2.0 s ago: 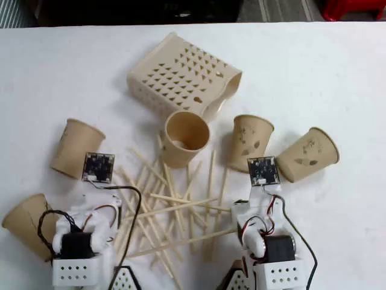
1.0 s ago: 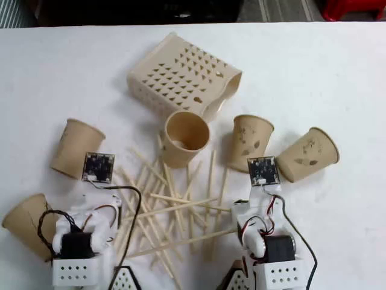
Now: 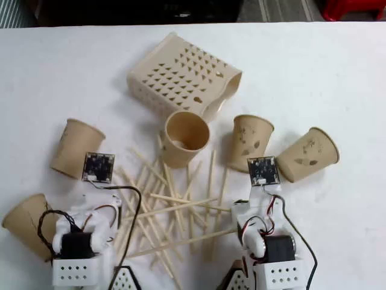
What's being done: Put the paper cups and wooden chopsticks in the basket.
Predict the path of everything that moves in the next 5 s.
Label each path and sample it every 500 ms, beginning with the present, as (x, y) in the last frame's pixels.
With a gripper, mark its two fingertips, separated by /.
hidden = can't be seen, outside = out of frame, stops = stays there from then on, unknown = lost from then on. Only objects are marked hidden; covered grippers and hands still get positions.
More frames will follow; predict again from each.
beige plastic basket: (183, 79) (183, 79) (183, 79) (183, 79) (183, 79) (183, 79) (180, 77) (171, 72) (168, 69) (190, 74) (208, 79)
brown paper cup: (186, 138) (186, 139) (186, 139) (187, 139) (188, 140) (188, 140) (188, 140) (188, 141) (189, 142) (192, 144) (193, 146)
wooden chopstick: (183, 243) (186, 253) (189, 264) (191, 272) stops
right gripper: (249, 207)/(256, 206) (257, 195)/(268, 195) (265, 182)/(279, 184) (269, 162)/(287, 161) (254, 134)/(272, 125) (226, 116)/(241, 101) (215, 102)/(226, 89) (207, 97)/(214, 89) (202, 92)/(207, 87) (211, 86)/(216, 82) (216, 78)/(223, 73)

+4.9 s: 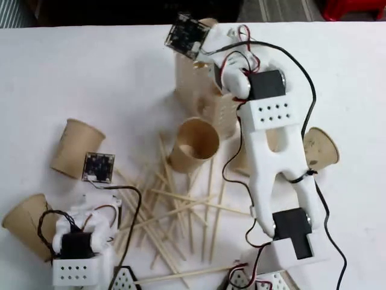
beige plastic basket: (208, 79) (207, 79) (207, 79) (206, 79) (204, 82) (197, 91) (183, 94) (179, 96) stops
wooden chopstick: (164, 214) (164, 214) (164, 214) (164, 214) (164, 214) (164, 214) (166, 229) (173, 256) (176, 267) stops
right gripper: (218, 82)/(223, 77) (209, 62)/(224, 53) (183, 72)/(200, 61) (179, 81)/(190, 71) (179, 84)/(185, 76) (176, 95)/(180, 87) (178, 92)/(183, 82) (187, 99)/(200, 90) (198, 122)/(216, 116) (203, 146)/(221, 143) (205, 154)/(217, 152)

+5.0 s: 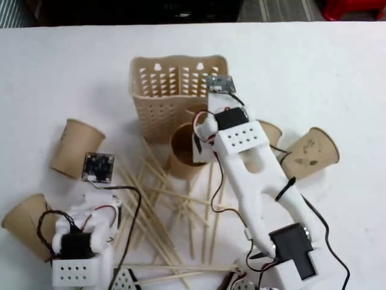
brown paper cup: (191, 150) (188, 152) (191, 122) (201, 94) (215, 68) (203, 80) stops
brown paper cup: (309, 155) (309, 155) (309, 155) (309, 155) (309, 155) (309, 155) (309, 155) (309, 155) (308, 156) (306, 158) (320, 145)
right gripper: (205, 154)/(217, 152) (206, 155)/(212, 153) (211, 128)/(216, 127) (220, 103)/(226, 102) (233, 77)/(239, 78) (229, 86)/(246, 86) (297, 124)/(315, 128) (311, 126)/(329, 132) (312, 128)/(331, 137) (309, 134)/(326, 144) (319, 124)/(329, 129)

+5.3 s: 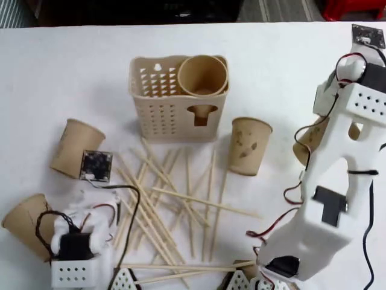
brown paper cup: (328, 138) (328, 145) (327, 147) (327, 147) (327, 148) (322, 152) (315, 138) (280, 95) (235, 66) (211, 67) (202, 76)
brown paper cup: (36, 227) (36, 227) hidden (36, 227) (36, 226) (32, 225) (19, 219) (6, 210) (1, 208) (1, 207) hidden
left gripper: (98, 195)/(104, 195) (55, 182)/(63, 182) (18, 178)/(29, 180) (20, 193)/(37, 201) (16, 200)/(37, 204) (25, 208)/(46, 207) (34, 206)/(43, 208) (20, 189)/(27, 191) (7, 179)/(13, 181) (4, 170)/(10, 172) (0, 151)/(4, 153)
right gripper: (324, 118)/(330, 121) (324, 124)/(330, 127) (322, 126)/(328, 129) (322, 126)/(328, 129) (321, 128)/(327, 131) (317, 131)/(323, 134) (308, 119)/(315, 121) (268, 82)/(274, 82) (218, 55)/(224, 52) (198, 59)/(208, 54) (210, 75)/(232, 66)

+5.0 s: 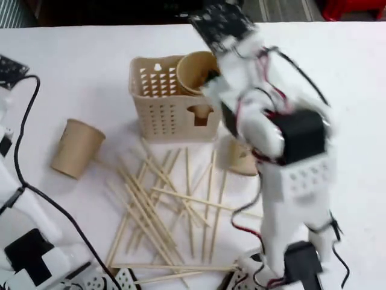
brown paper cup: hidden (5, 126) (90, 79) (166, 46) (196, 48) (190, 50) (193, 58) (199, 67) (202, 72) stops
left gripper: (0, 151)/(4, 153) (22, 106)/(28, 108) (106, 62)/(113, 66) (186, 53)/(192, 57) (212, 62)/(217, 66) (208, 67)/(214, 71) (179, 77)/(190, 81) (143, 89)/(161, 93) (99, 114)/(119, 116) (67, 146)/(83, 146) (70, 155)/(84, 154)
right gripper: (210, 75)/(232, 66) (276, 118)/(296, 120) (294, 138)/(313, 141) (295, 143)/(313, 146) (295, 143)/(313, 146) (295, 143)/(313, 146) (294, 140)/(312, 144) (292, 138)/(311, 141) (275, 131)/(295, 131) (248, 123)/(269, 119) (242, 123)/(262, 121)

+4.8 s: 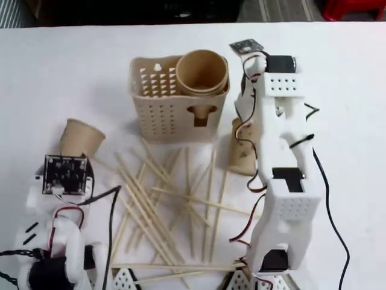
brown paper cup: (249, 146) (243, 150) (245, 141) (261, 138) (261, 139) (261, 140) (261, 140) (251, 139) (288, 128) (268, 153) (269, 155)
left gripper: (70, 155)/(84, 154) (70, 155)/(84, 155) (70, 155)/(84, 155) (70, 155)/(84, 155) (70, 155)/(84, 155) (70, 155)/(84, 155) (70, 155)/(84, 155) (70, 155)/(84, 155) (70, 155)/(84, 155) (70, 155)/(89, 155) (72, 141)/(95, 147)
right gripper: (242, 123)/(264, 120) (242, 123)/(260, 123) (263, 124)/(275, 128) (284, 126)/(298, 127) (281, 130)/(296, 133) (278, 129)/(291, 134) (274, 127)/(286, 134) (258, 127)/(267, 135) (269, 130)/(274, 130) (266, 141)/(272, 143) (267, 143)/(273, 144)

